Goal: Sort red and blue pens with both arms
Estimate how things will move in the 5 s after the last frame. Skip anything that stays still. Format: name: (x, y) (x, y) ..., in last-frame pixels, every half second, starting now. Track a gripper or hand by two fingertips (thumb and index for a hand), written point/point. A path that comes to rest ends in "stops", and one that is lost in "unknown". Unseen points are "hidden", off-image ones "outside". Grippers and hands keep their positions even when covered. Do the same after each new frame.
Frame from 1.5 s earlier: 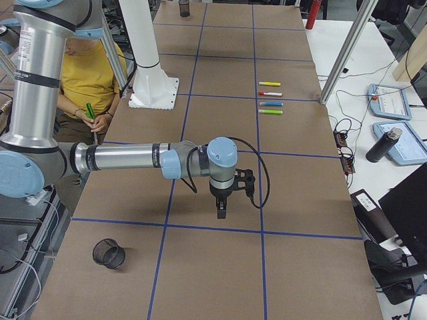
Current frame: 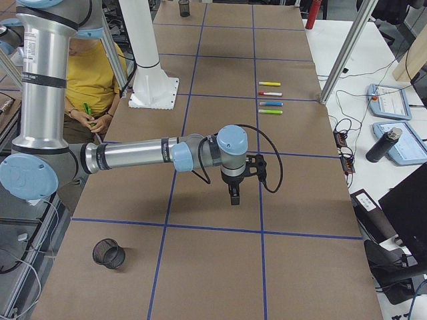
robot's left gripper: outside (262, 9)/(257, 13) (263, 35)/(256, 39) (265, 51)/(259, 57) (263, 64)/(260, 69) (265, 78)/(263, 86) (264, 85)/(262, 92) (265, 88)/(263, 94) (263, 91)/(262, 94) stops
robot's right gripper: (232, 180)/(234, 202) (248, 159)/(249, 180) (253, 145)/(254, 165) stops

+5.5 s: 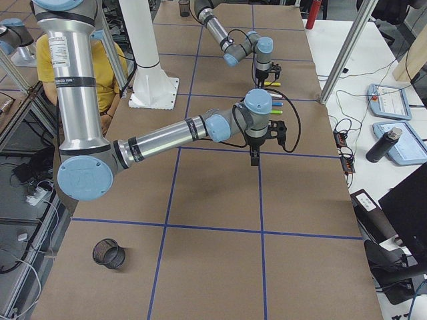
red and white pen: (271, 95) (272, 90) (272, 78) (269, 49) (265, 20) hidden hidden hidden hidden hidden hidden
robot's left gripper: (262, 93)/(262, 95) (264, 91)/(263, 93) (264, 79)/(263, 81) (260, 49)/(259, 51) (254, 21)/(253, 23) outside outside outside outside outside outside
robot's right gripper: (253, 145)/(254, 164) (253, 145)/(254, 164) (253, 145)/(254, 164) (253, 145)/(254, 164) (253, 146)/(254, 165) (253, 146)/(254, 165) (253, 146)/(254, 165) (254, 146)/(255, 165) (254, 147)/(255, 166) (255, 147)/(256, 166) (257, 152)/(259, 171)

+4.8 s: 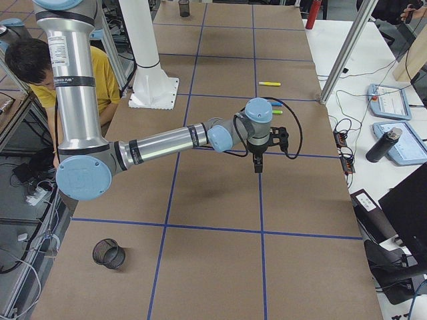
green-handled reacher stick: (61, 175) (62, 174) (63, 173) (64, 172) (65, 171) (66, 170) stops
hand on the left: (63, 164)/(61, 171) (64, 164)/(63, 171) (65, 165)/(64, 172) (66, 165)/(66, 172) (67, 165)/(67, 173) stops
robot's left gripper: outside outside (175, 1)/(177, 1) (173, 3)/(175, 3) (173, 3)/(175, 3) (174, 1)/(178, 1) outside outside outside outside outside
robot's right gripper: (256, 152)/(258, 171) (257, 151)/(259, 170) (258, 150)/(260, 169) (258, 151)/(260, 170) (257, 151)/(260, 170) (257, 150)/(260, 169) (258, 150)/(261, 169) (258, 150)/(261, 169) (258, 151)/(261, 170) (258, 151)/(260, 170) (259, 139)/(261, 158)

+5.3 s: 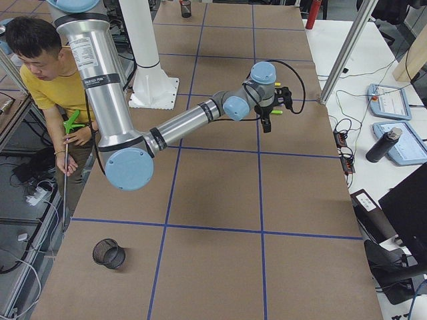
green-handled reacher stick: (66, 167) (66, 167) (66, 167) (66, 167) (66, 167) (66, 167) (65, 167) (65, 166) (65, 164) (70, 155) (75, 150)
hand on the left: (65, 172)/(69, 175) (65, 172)/(69, 175) (65, 172)/(69, 175) (65, 172)/(69, 175) (65, 172)/(69, 175) (65, 172)/(69, 175) (65, 172)/(69, 175) (64, 171)/(68, 174) (65, 169)/(68, 172) (71, 162)/(75, 165) (76, 158)/(80, 160)
hand on the right: (65, 137)/(64, 143) (65, 137)/(64, 143) (65, 137)/(64, 143) (65, 137)/(64, 143) (65, 137)/(64, 143) (64, 137)/(64, 143) (64, 137)/(63, 143) (67, 137)/(65, 143) (70, 137)/(67, 144) (75, 139)/(72, 146) (77, 141)/(76, 148)
robot's right gripper: (262, 115)/(266, 132) (267, 96)/(270, 109) (272, 88)/(273, 99) (267, 85)/(267, 96) (264, 90)/(264, 99) (261, 97)/(260, 103) (259, 101)/(260, 105) stops

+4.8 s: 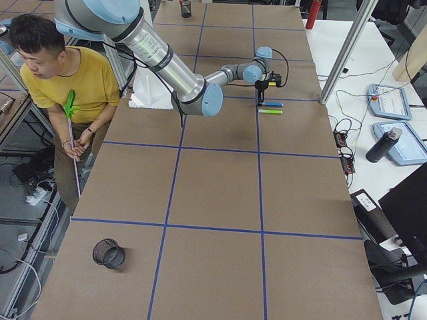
blue pen: (271, 104) (278, 96) (285, 88) (290, 92) (291, 108) (277, 133) (247, 168) (216, 202) (182, 223) (149, 225) (139, 227)
green-handled reacher stick: (73, 149) (76, 150) (79, 151) (80, 153) (79, 154) (77, 155) (75, 156) (72, 156) (68, 161) (65, 170) (65, 172)
hand on the left: (75, 157)/(79, 160) (77, 159)/(81, 161) (78, 161)/(83, 162) (79, 160)/(84, 162) (78, 158)/(83, 161) (76, 154)/(80, 157) (74, 148)/(77, 152) (72, 142)/(73, 147) (68, 147)/(67, 153) (63, 162)/(60, 168) (62, 158)/(59, 164)
hand on the right: (78, 141)/(75, 148) (75, 141)/(77, 149) (72, 141)/(78, 149) (72, 141)/(78, 149) (74, 139)/(77, 148) (75, 138)/(77, 147) (75, 138)/(77, 146) (75, 138)/(77, 145) (75, 137)/(76, 144) (73, 131)/(72, 137) (69, 110)/(67, 113)
robot's right gripper: (260, 104)/(260, 106) (262, 100)/(262, 102) (271, 87)/(271, 89) (277, 88)/(277, 90) (279, 105)/(279, 108) (272, 127)/(272, 130) (253, 163)/(253, 166) (211, 196)/(210, 200) (162, 211)/(160, 215) (137, 207)/(134, 210) (131, 203)/(127, 205)

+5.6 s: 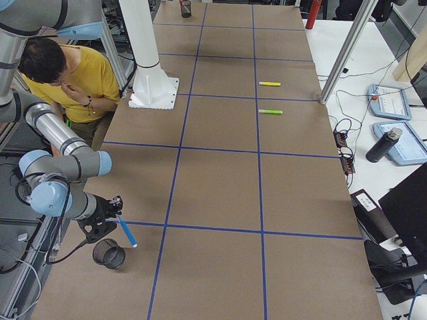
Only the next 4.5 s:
blue pen: (126, 230) (114, 230) (102, 229) (102, 231) (107, 232) (107, 235) (108, 238) (109, 246) (109, 251) (109, 251)
green-handled reacher stick: (64, 173) (63, 172) (63, 171) (62, 169) (61, 167) (61, 167) (62, 166) (63, 164) stops
hand on the left: (61, 153)/(59, 159) outside outside outside (66, 165)/(63, 176) (66, 162)/(63, 172) (67, 159)/(63, 168) (67, 155)/(62, 163) stops
robot's right gripper: (121, 212)/(117, 214) (114, 213)/(110, 216) (96, 210)/(92, 212) (101, 207)/(97, 208) (105, 210)/(101, 210) (105, 211)/(102, 212) (106, 216)/(102, 217) (106, 223)/(101, 224) (112, 222)/(92, 228) (115, 230)/(93, 241)

